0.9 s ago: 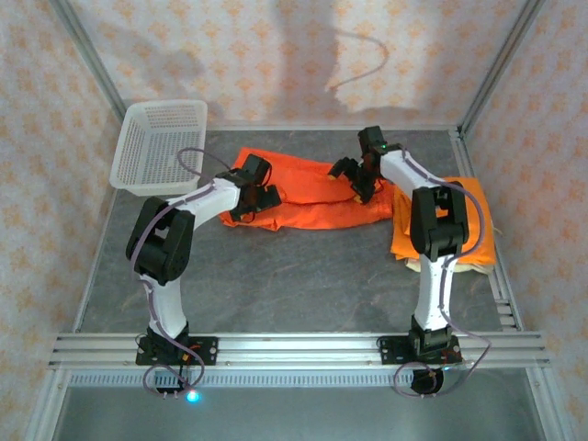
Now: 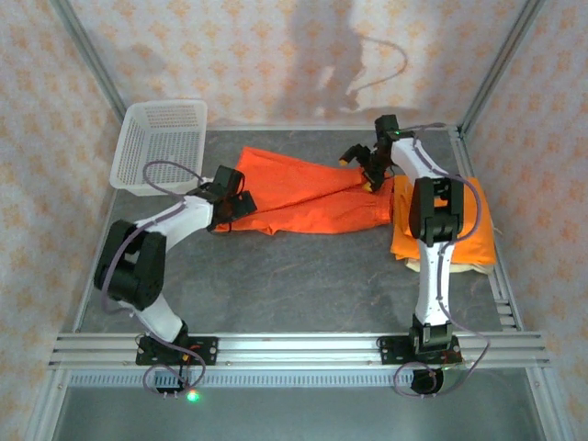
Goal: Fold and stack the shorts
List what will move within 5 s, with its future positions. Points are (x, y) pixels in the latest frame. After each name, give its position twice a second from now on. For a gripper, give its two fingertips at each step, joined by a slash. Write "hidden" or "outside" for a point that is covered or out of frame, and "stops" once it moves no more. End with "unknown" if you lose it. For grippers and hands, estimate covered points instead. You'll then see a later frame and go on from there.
red-orange shorts: (303, 195) (300, 195) (296, 196) (293, 205) (294, 207) (291, 208) (319, 202) (326, 203) (326, 203) (332, 202) (367, 198)
robot's left gripper: (217, 218)/(246, 206) (244, 188)/(272, 175) (245, 199)/(271, 186) (232, 194)/(258, 181) (236, 198)/(264, 188) (232, 206)/(260, 198) (231, 228)/(260, 217) (214, 214)/(244, 200) (212, 215)/(241, 199) (275, 197)/(303, 185) (304, 213)/(330, 205)
robot's right gripper: (343, 165)/(362, 185) (345, 178)/(367, 196) (340, 204)/(362, 220) (338, 227)/(363, 242) (362, 229)/(385, 242) (368, 232)/(372, 234) (393, 186)/(393, 186) (377, 162)/(378, 162) (284, 211)/(315, 210) (349, 180)/(379, 186) (347, 198)/(361, 201)

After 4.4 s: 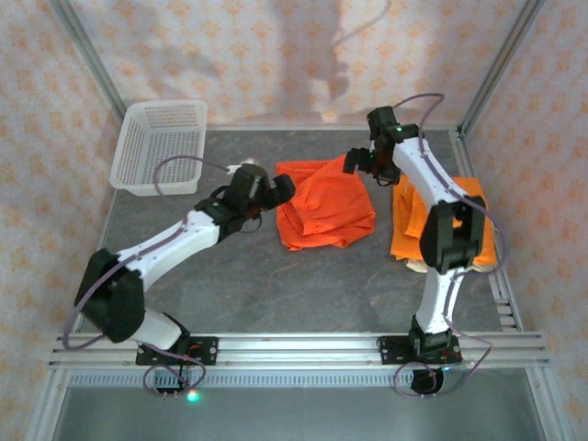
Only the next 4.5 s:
red-orange shorts: (325, 203) (360, 198) (394, 194) (429, 189) (436, 202) (436, 206) (437, 199) (435, 195) stops
robot's left gripper: (260, 198)/(288, 185) (303, 215)/(329, 206) (298, 204)/(327, 195) (287, 199)/(318, 191) (260, 198)/(293, 191) (184, 207)/(219, 195) (164, 213)/(199, 203) (164, 215)/(197, 208) (171, 208)/(203, 203) (171, 208)/(204, 203)
robot's right gripper: (350, 172)/(381, 179) (343, 197)/(364, 201) (364, 191)/(364, 191) (459, 161)/(459, 161) (476, 188)/(513, 191) (411, 182)/(441, 198) (401, 201)/(431, 209) (395, 198)/(425, 203) (392, 198)/(421, 201) (391, 199)/(420, 203)

